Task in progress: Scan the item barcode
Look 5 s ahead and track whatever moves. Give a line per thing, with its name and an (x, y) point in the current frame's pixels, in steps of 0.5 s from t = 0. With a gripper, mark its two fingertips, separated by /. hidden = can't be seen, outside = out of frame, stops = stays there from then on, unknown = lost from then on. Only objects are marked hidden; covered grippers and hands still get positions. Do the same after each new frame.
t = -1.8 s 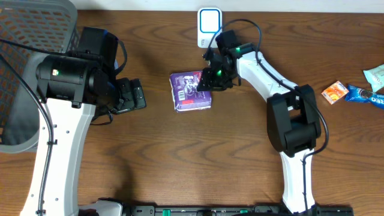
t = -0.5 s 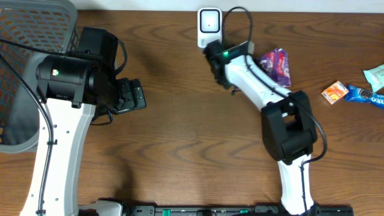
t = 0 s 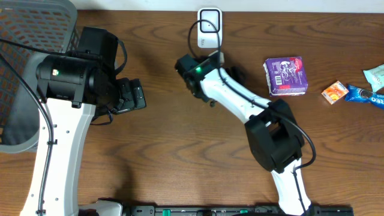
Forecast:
purple and red packet: (286, 76) (286, 76) (289, 77) (279, 76) (265, 75) (248, 75) (241, 75) (242, 78) (243, 80) (244, 79) (238, 69)
robot's right gripper: (227, 84)/(246, 76) (256, 73)/(276, 67) (273, 73)/(288, 67) (272, 70)/(277, 68) (252, 55)/(256, 56) (245, 50)/(247, 53) (262, 77)/(268, 82) (267, 67)/(285, 73) (252, 73)/(269, 76) (248, 78)/(260, 82) (251, 78)/(251, 78)

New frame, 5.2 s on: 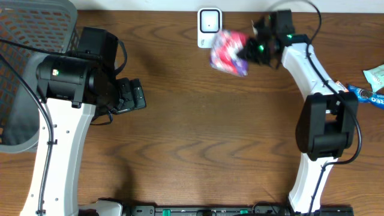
purple and red packet: (230, 53) (220, 35) (230, 24) (307, 55) (345, 87) stops
robot's right gripper: (237, 50)/(237, 50) (217, 23)/(217, 23) (237, 28)/(237, 28) (340, 53)/(344, 56) (345, 57)/(365, 73) (307, 71)/(331, 89) (262, 88)/(293, 96) (223, 138)/(254, 132) (223, 144)/(254, 137) (221, 139)/(251, 132) (224, 126)/(256, 119)

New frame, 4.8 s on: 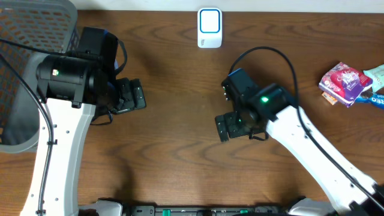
robot's right gripper: (221, 131)/(252, 125) (235, 125)/(269, 115) (250, 126)/(281, 119) (253, 129)/(282, 120) (259, 125)/(289, 118) (266, 125)/(296, 122) stops

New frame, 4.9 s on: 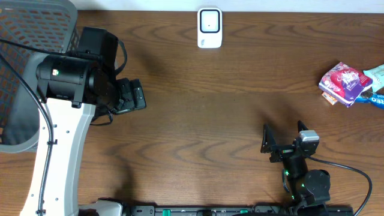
robot's left gripper: (103, 112)/(139, 103) (110, 115)/(146, 105) (110, 115)/(146, 105) (108, 108)/(144, 98) (123, 112)/(154, 115) (128, 134)/(157, 143) (129, 121)/(158, 132) (123, 120)/(154, 131) (106, 123)/(137, 123) stops

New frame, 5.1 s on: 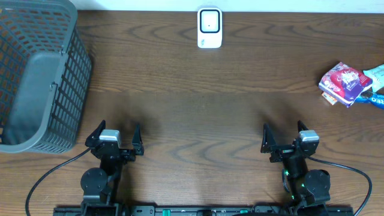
robot's right gripper: (267, 124)/(297, 122) (267, 124)/(297, 122) (267, 124)/(297, 122) (267, 124)/(297, 122) (267, 124)/(297, 122) (269, 123)/(300, 122) (285, 121)/(319, 123) stops

